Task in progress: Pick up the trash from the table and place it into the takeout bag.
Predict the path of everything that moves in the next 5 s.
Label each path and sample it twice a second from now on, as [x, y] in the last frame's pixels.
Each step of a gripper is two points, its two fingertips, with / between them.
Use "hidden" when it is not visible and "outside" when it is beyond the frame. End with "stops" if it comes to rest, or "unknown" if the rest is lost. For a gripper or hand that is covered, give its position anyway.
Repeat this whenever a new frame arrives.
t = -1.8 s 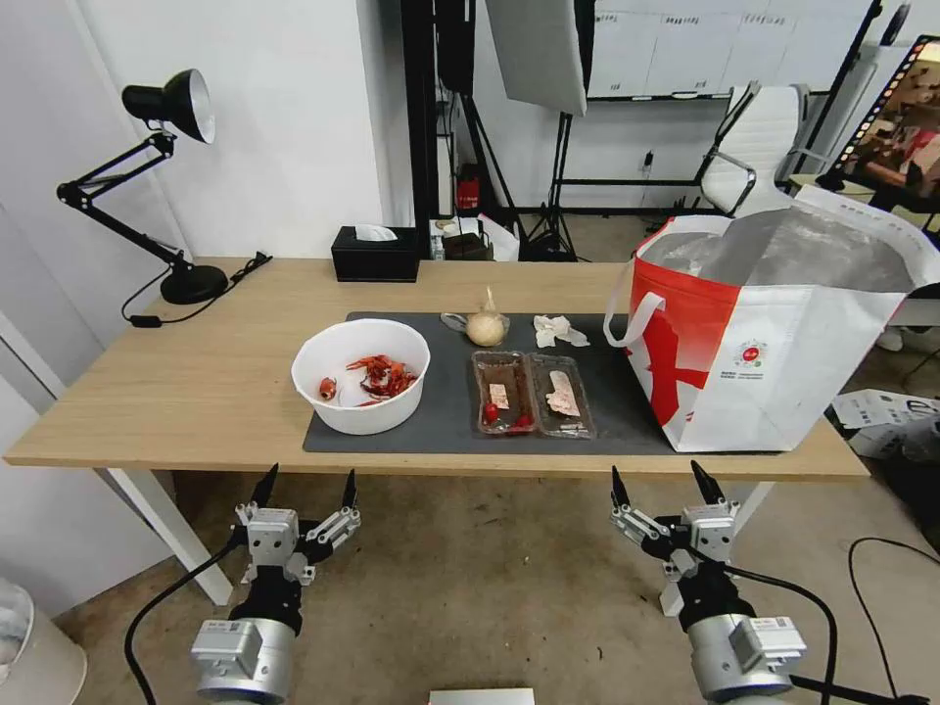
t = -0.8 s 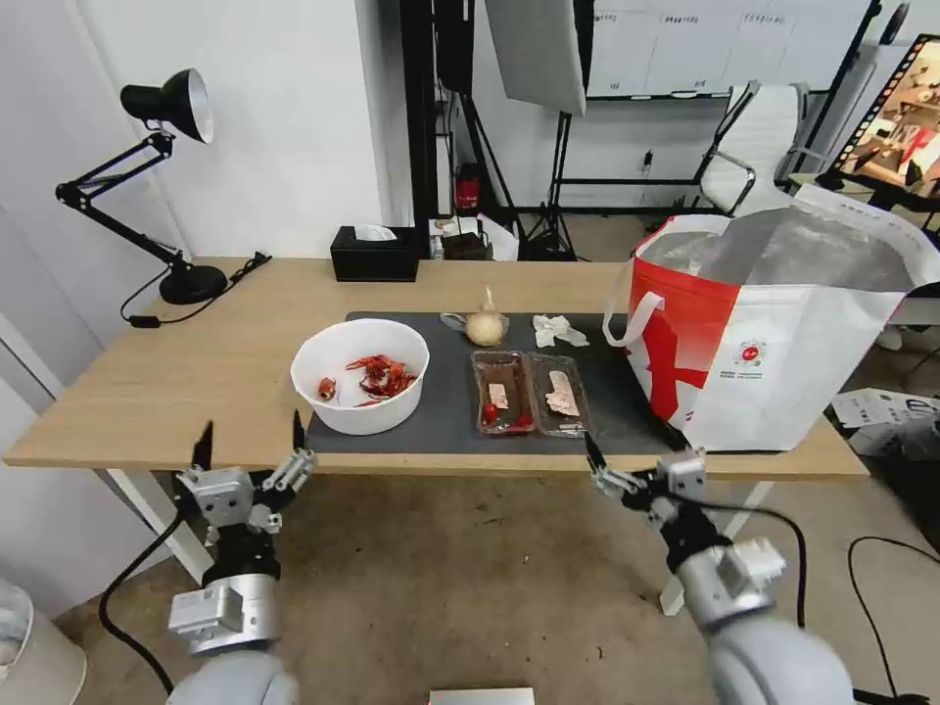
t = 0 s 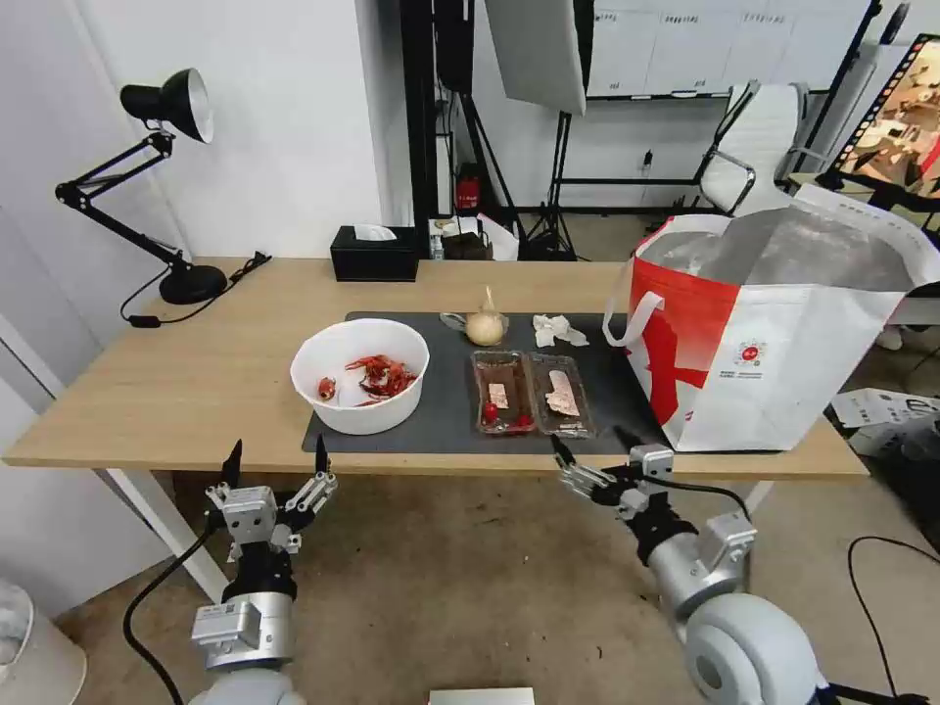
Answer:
clear plastic clamshell container: [532, 394] [532, 394] [532, 392] [533, 391] [530, 391] [522, 390] [503, 386] [496, 392] stops
robot's left gripper: [237, 446]/[321, 437] [250, 447]/[332, 442] [236, 456]/[319, 447] [229, 461]/[313, 451] [224, 460]/[309, 449] [220, 461]/[306, 450] [220, 463]/[306, 451] [220, 462]/[306, 451] [227, 457]/[310, 446] [326, 439]/[387, 431] [399, 426]/[449, 417]
robot's right gripper: [610, 431]/[550, 434] [566, 446]/[533, 412] [546, 441]/[520, 400] [542, 431]/[519, 388] [543, 439]/[521, 394] [564, 419]/[542, 376] [520, 396]/[486, 366] [511, 401]/[481, 366] [506, 336]/[473, 353] [502, 368]/[496, 373] [490, 375]/[490, 375]

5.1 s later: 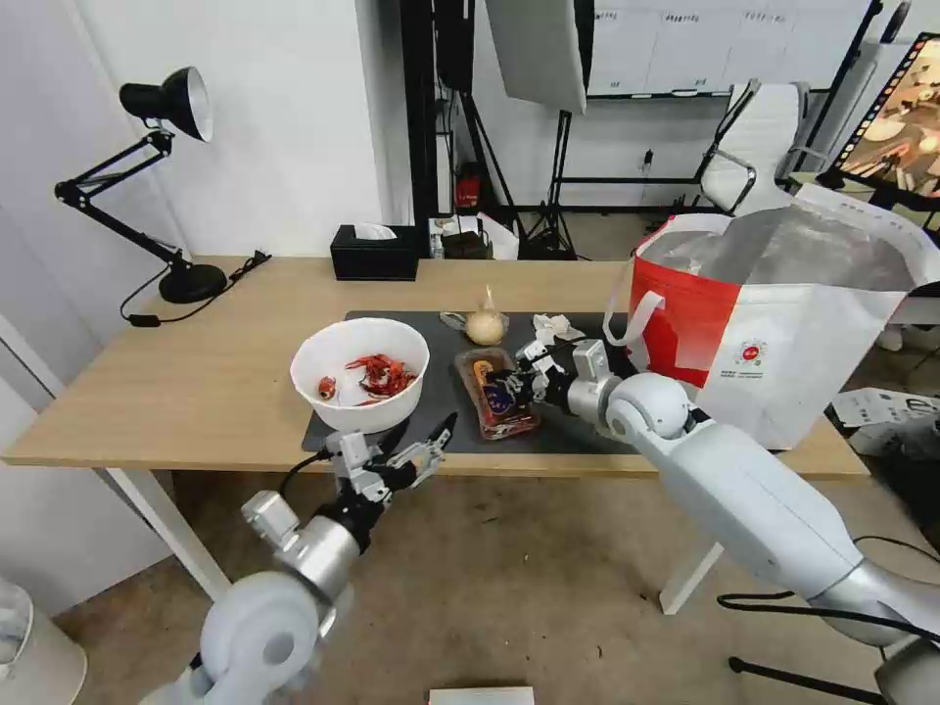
clear plastic clamshell container: [496, 394] [496, 394] [496, 394] [496, 394] [494, 391] [493, 388] [491, 385] [486, 286] [615, 144] [787, 180] [786, 214]
robot's left gripper: [408, 423]/[456, 415] [444, 414]/[487, 397] [455, 413]/[495, 389] [463, 418]/[501, 392] [474, 418]/[495, 403] [484, 412]/[485, 411] [480, 396]/[481, 396] [474, 317]/[475, 317] [619, 152]/[619, 152] [736, 211]/[736, 211] [730, 212]/[748, 231]
robot's right gripper: [490, 375]/[490, 375] [495, 376]/[495, 376] [498, 381]/[497, 381] [498, 384]/[498, 384] [504, 389]/[503, 389] [505, 394]/[505, 394] [505, 381]/[505, 381] [593, 347]/[565, 353] [569, 434]/[516, 452] stops

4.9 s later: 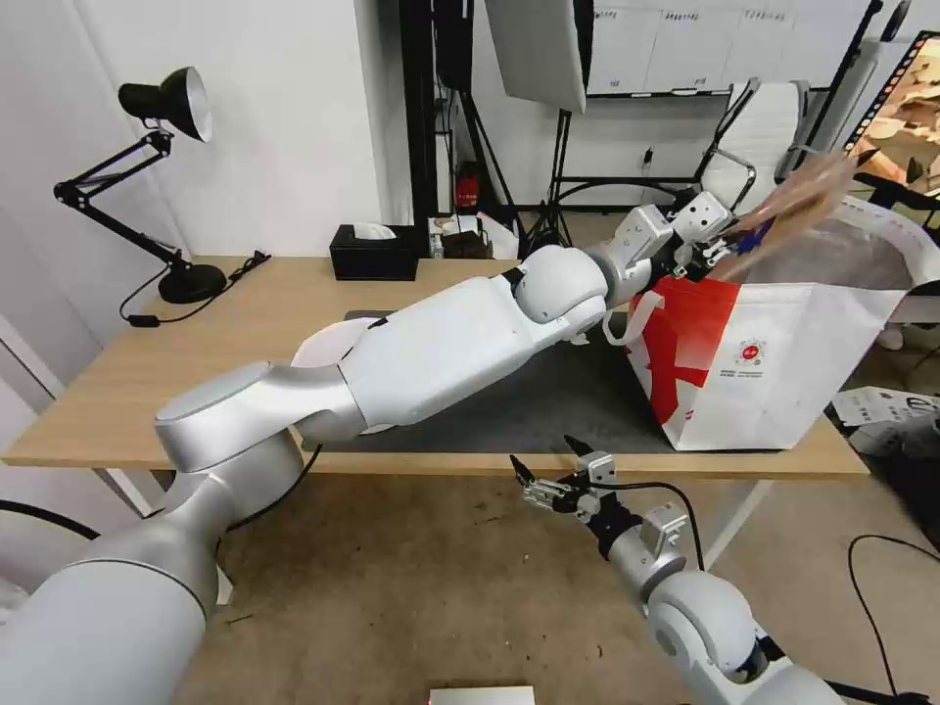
robot's left gripper: [733, 218]/[746, 233] [663, 192]/[712, 228] [454, 276]/[517, 308] [349, 396]/[417, 419] [324, 440]/[392, 456] [326, 440]/[394, 456] [327, 438]/[395, 455] [319, 432]/[388, 448] [311, 437]/[381, 452] stops
robot's right gripper: [568, 439]/[514, 458] [581, 423]/[524, 440] [663, 367]/[593, 382] [715, 431]/[640, 442] [686, 466]/[616, 478] [680, 466]/[612, 479] [630, 438]/[568, 454] [539, 345]/[483, 361] [567, 317]/[511, 314] [583, 327]/[532, 323] [571, 329]/[522, 327]

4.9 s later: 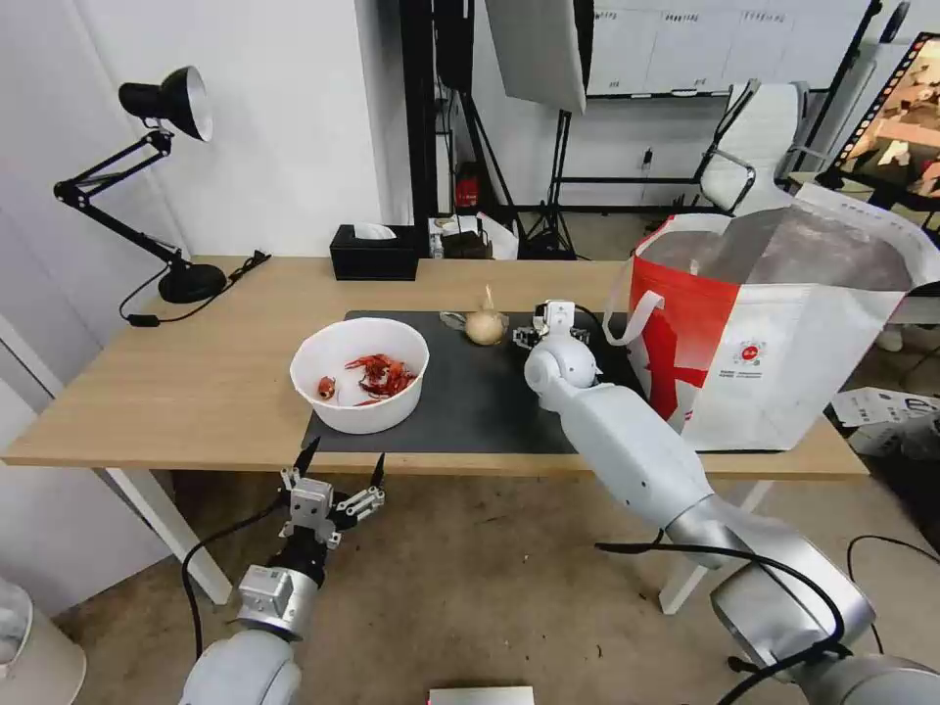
crumpled white tissue: [558, 331] [558, 331] [558, 330] [556, 327] [560, 311] [592, 248] [661, 190] [739, 186] hidden hidden hidden
robot's left gripper: [315, 441]/[383, 456] [314, 441]/[382, 456] [312, 439]/[380, 454] [313, 438]/[380, 453] [317, 438]/[384, 453] [313, 439]/[381, 453] [312, 440]/[380, 455] [316, 438]/[384, 453] [319, 439]/[387, 454] [315, 427]/[385, 442] [281, 430]/[357, 442]
robot's right gripper: [575, 330]/[526, 328] [577, 326]/[528, 324] [585, 331]/[537, 328] [568, 331]/[544, 329] [556, 320]/[556, 320] [581, 268]/[581, 268] [654, 176]/[654, 176] [758, 214]/[748, 213] [792, 222]/[733, 221] [728, 228]/[652, 223] [659, 340]/[590, 358]

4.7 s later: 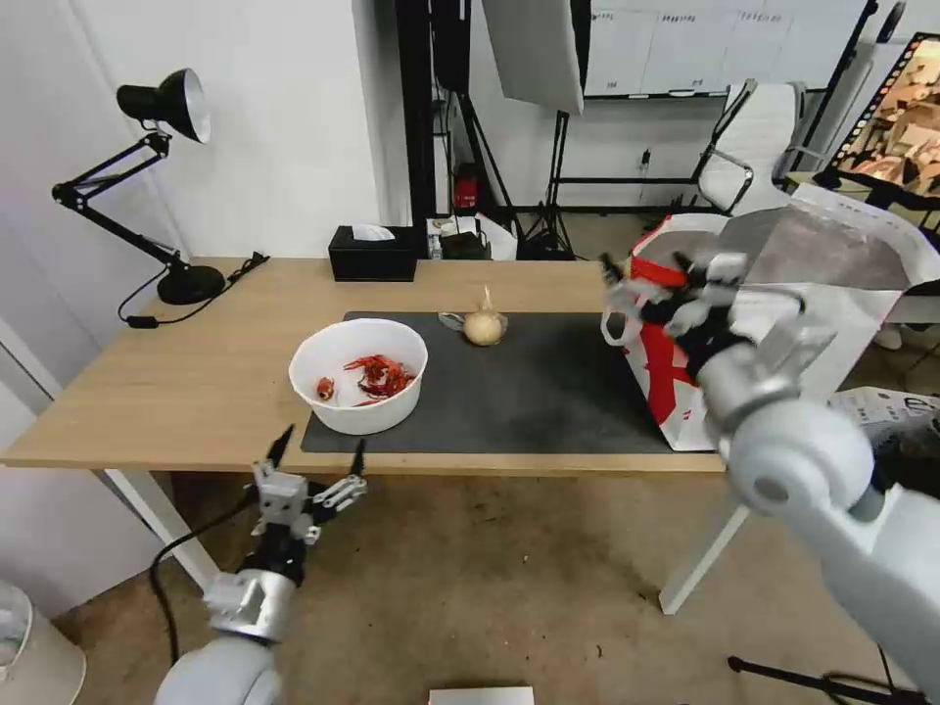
robot's left gripper: [284, 429]/[359, 441] [283, 432]/[359, 445] [287, 446]/[361, 458] [294, 451]/[367, 463] [293, 450]/[366, 463] [293, 450]/[367, 462] [309, 437]/[381, 453] [309, 442]/[380, 457] [308, 442]/[377, 456] stops
robot's right gripper: [664, 261]/[594, 266] [666, 397]/[597, 414] [663, 442]/[595, 455] [658, 453]/[592, 465] [655, 458]/[590, 470] [652, 459]/[586, 471] [610, 397]/[548, 411] [590, 342]/[533, 346] [557, 300]/[507, 301] [535, 310]/[489, 318] [529, 306]/[484, 319]

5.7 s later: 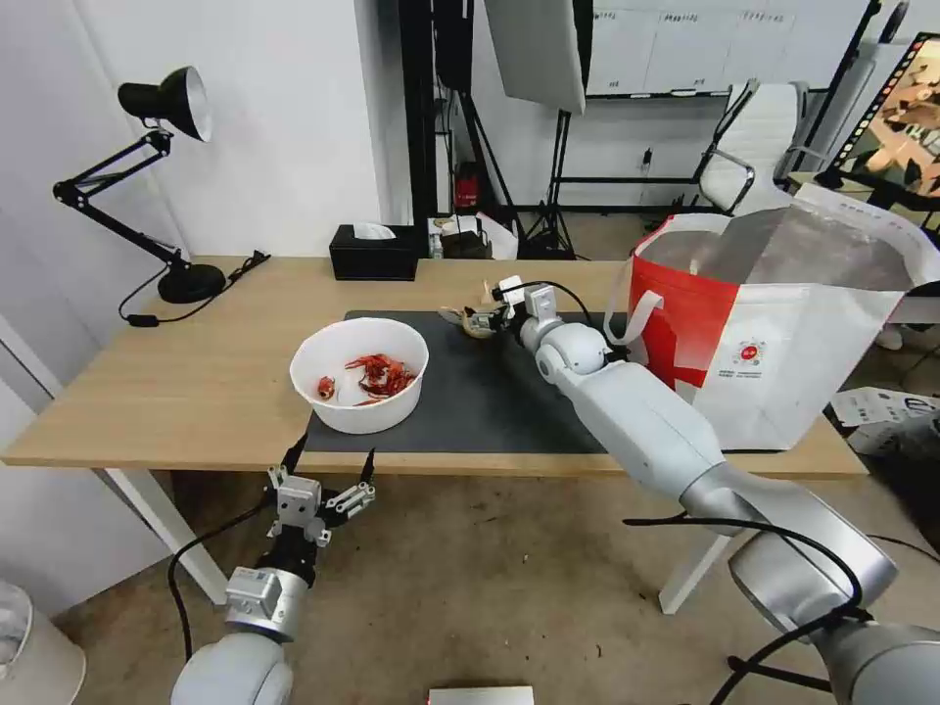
small plastic cup with beige contents: [477, 319] [476, 319] [476, 318] [514, 305] [608, 273] [702, 242] [742, 231] hidden hidden hidden hidden
robot's left gripper: [303, 438]/[373, 451] [297, 437]/[368, 449] [297, 435]/[368, 448] [296, 435]/[367, 447] [294, 436]/[366, 447] [297, 445]/[370, 457] [298, 444]/[372, 457] [295, 439]/[370, 452] [274, 434]/[352, 444] [264, 437]/[344, 446] [269, 450]/[347, 459]
robot's right gripper: [511, 291]/[467, 308] [501, 301]/[459, 319] [506, 309]/[466, 326] [493, 318]/[474, 324] [533, 245]/[530, 246] [737, 207]/[733, 207] [773, 232]/[729, 233] [784, 234]/[700, 235] [696, 233]/[624, 235] [664, 368]/[596, 385] [636, 462]/[573, 478]

